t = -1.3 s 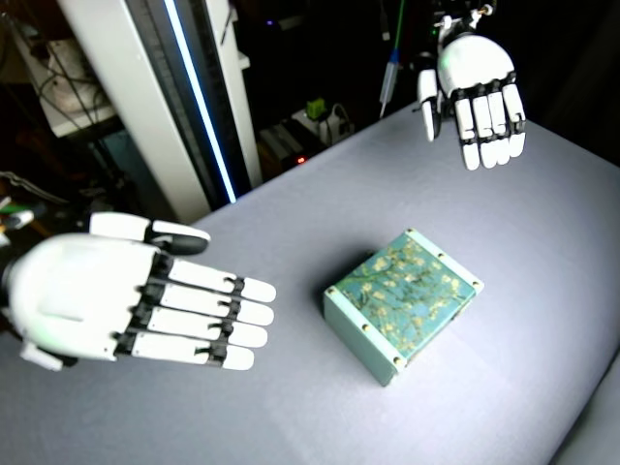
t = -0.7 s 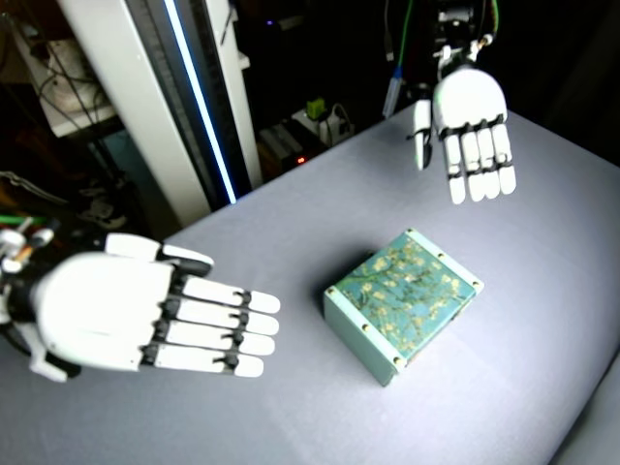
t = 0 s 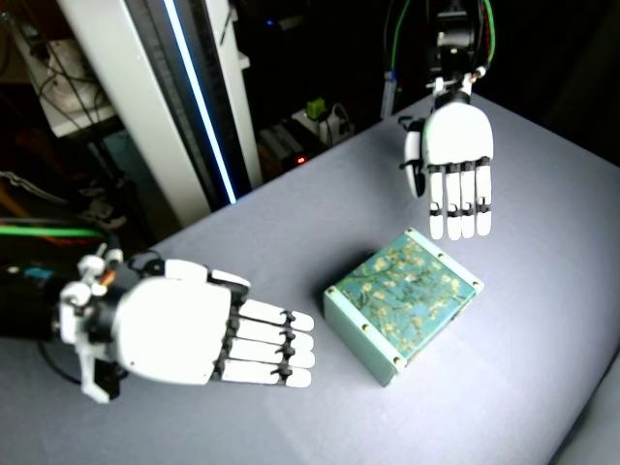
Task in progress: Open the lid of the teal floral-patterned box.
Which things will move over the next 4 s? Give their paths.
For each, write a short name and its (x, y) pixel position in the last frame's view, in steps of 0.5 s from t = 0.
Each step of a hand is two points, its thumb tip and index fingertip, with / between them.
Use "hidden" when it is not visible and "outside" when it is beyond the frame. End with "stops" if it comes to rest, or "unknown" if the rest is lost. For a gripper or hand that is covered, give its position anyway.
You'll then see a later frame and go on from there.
teal floral-patterned box: (402, 303) (402, 303) (402, 303) (402, 303) (415, 301) (425, 301) (431, 307) (441, 325) (444, 329)
left robot hand: (249, 287)/(313, 324) (262, 289)/(327, 323) (270, 289)/(333, 321) (275, 289)/(337, 322) (287, 276)/(354, 316) (298, 270)/(368, 312) (298, 272)/(368, 322) (292, 275)/(360, 330) (281, 263)/(347, 318)
right robot hand: (418, 197)/(437, 238) (410, 206)/(428, 246) (405, 209)/(425, 250) (401, 211)/(424, 251) (404, 207)/(436, 245) (409, 203)/(449, 238) (407, 215)/(464, 250) (436, 222)/(506, 258) (439, 204)/(504, 236)

